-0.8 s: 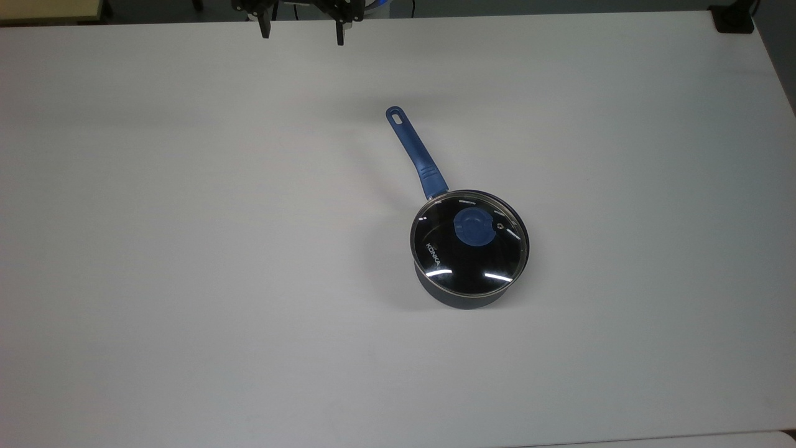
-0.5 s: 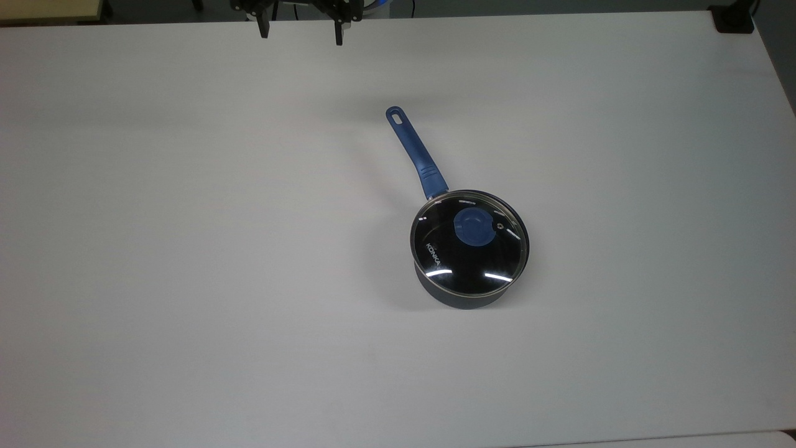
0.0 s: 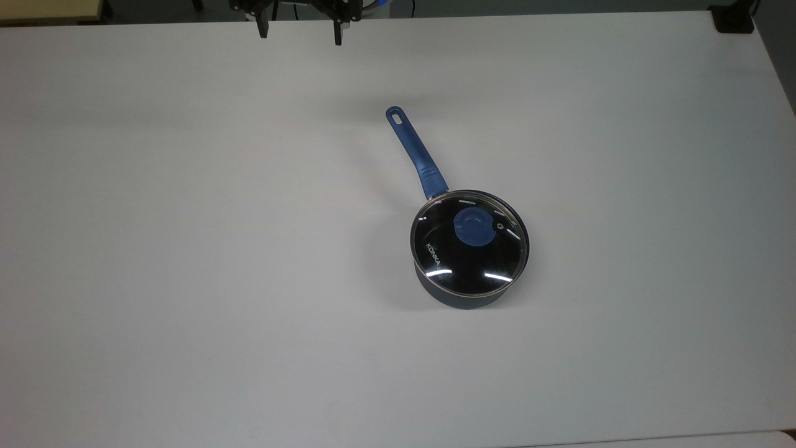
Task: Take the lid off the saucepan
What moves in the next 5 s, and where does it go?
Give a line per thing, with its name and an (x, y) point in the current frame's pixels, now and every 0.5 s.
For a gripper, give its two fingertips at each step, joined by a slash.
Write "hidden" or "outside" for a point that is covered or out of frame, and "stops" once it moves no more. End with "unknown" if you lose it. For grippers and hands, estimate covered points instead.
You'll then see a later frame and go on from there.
glass lid with blue knob: (470, 241) (470, 241) (470, 241) (470, 241) (470, 241) (469, 242) (464, 244) (465, 245) (408, 236) (323, 216) (271, 186)
gripper: (267, 33)/(335, 40) (272, 69)/(340, 69) (362, 165)/(428, 156) (437, 202)/(499, 192) (440, 223)/(498, 215) (447, 233)/(494, 227) (451, 236)/(490, 231) (453, 236)/(491, 231) (419, 222)/(459, 220) (302, 208)/(345, 207) (233, 165)/(271, 161)

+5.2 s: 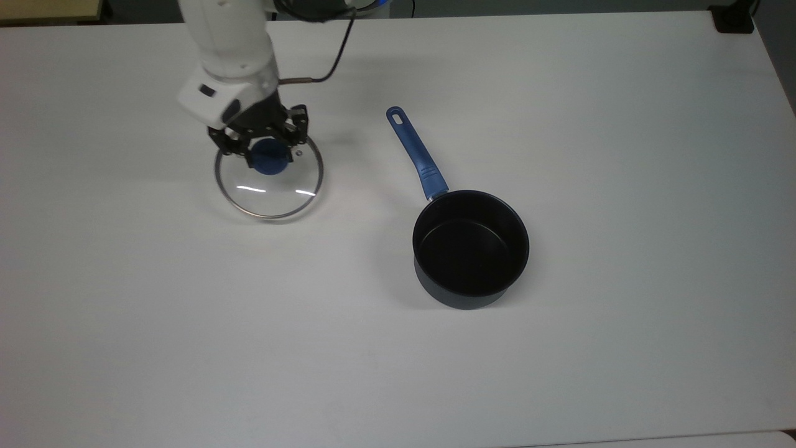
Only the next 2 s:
glass lid with blue knob: (269, 172) (283, 181) stops
gripper: (252, 163)/(287, 157) (265, 172)/(300, 167) (259, 152)/(315, 146) (249, 69)/(315, 68) unknown

